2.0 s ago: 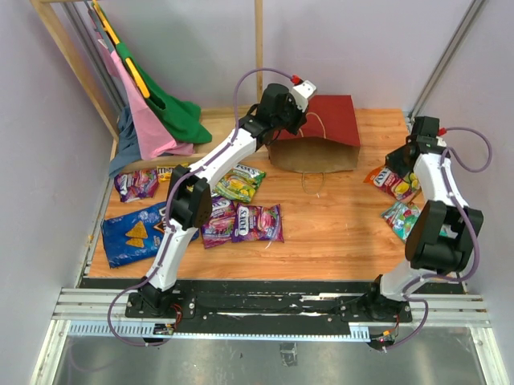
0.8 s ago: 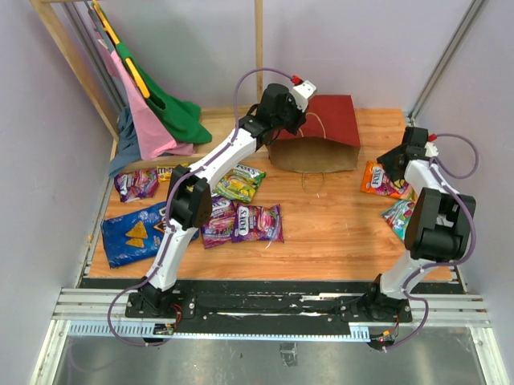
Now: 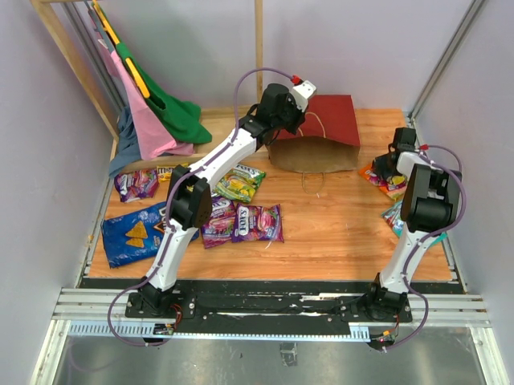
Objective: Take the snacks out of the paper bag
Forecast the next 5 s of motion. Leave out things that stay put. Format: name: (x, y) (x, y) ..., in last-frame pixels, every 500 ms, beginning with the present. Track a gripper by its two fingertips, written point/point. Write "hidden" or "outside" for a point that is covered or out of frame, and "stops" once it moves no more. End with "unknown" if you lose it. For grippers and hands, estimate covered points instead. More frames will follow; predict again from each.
red paper bag: (314, 133) (314, 133) (314, 133) (312, 135) (306, 140) (304, 138) (301, 137) stops
robot's left gripper: (304, 119)/(305, 120) (303, 119)/(304, 120) (303, 119)/(304, 120) (304, 107)/(304, 108) (305, 89)/(306, 90) (305, 85)/(306, 86) (305, 83)/(306, 84) (305, 85)/(306, 86) stops
robot's right gripper: (374, 169)/(374, 171) (383, 156)/(385, 162) (349, 145)/(368, 153) (326, 171)/(345, 173) (317, 181)/(333, 186) (316, 173)/(333, 177) (315, 174)/(337, 169) (309, 177)/(330, 155) (277, 189)/(287, 166) (276, 181)/(286, 161) (284, 176)/(291, 161)

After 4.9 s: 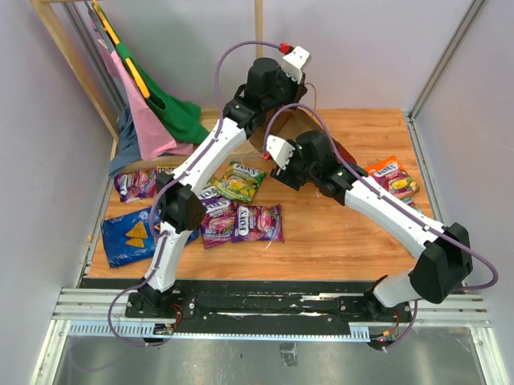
robot's left gripper: (305, 89)/(307, 90) (306, 89)/(307, 90) (304, 88)/(308, 91) (288, 80)/(312, 95) (232, 46)/(264, 60) (219, 60)/(251, 73) (210, 81)/(241, 91) (211, 98)/(240, 106) (219, 114)/(246, 121) (229, 138)/(251, 141) (244, 128)/(261, 126)
robot's right gripper: (283, 176)/(291, 160) (285, 174)/(290, 165) (288, 172)/(288, 172) (291, 165)/(291, 165) (294, 158)/(294, 158) (299, 139)/(299, 139) (290, 136)/(290, 136) (280, 128)/(284, 125) (282, 126)/(311, 110) (349, 144)/(373, 150) (322, 140)/(338, 146)

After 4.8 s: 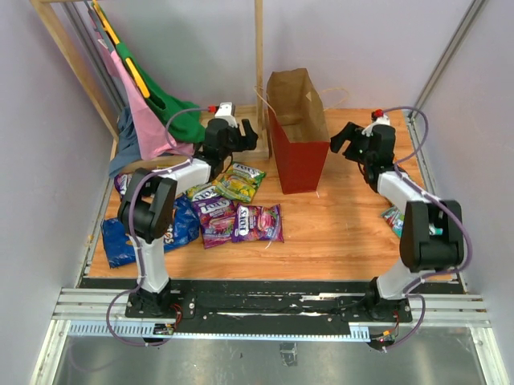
red paper bag: (297, 132) (294, 132) (292, 127) (293, 127) (293, 127) (293, 127) (293, 127) (292, 124) stops
robot's left gripper: (238, 135)/(256, 135) (258, 126)/(274, 123) (259, 113)/(276, 109) (239, 130)/(259, 126) (226, 131)/(251, 134) (221, 134)/(246, 141) (212, 134)/(239, 140) (208, 136)/(235, 141) (208, 137)/(235, 142) (210, 140)/(237, 145) (211, 142)/(237, 148)
robot's right gripper: (329, 140)/(346, 146) (309, 128)/(324, 134) (302, 120)/(316, 127) (309, 126)/(325, 132) (334, 162)/(352, 170) (317, 181)/(339, 187) (299, 177)/(323, 181) (286, 166)/(310, 168) (281, 162)/(305, 163) (293, 175)/(318, 171) (305, 188)/(332, 184)

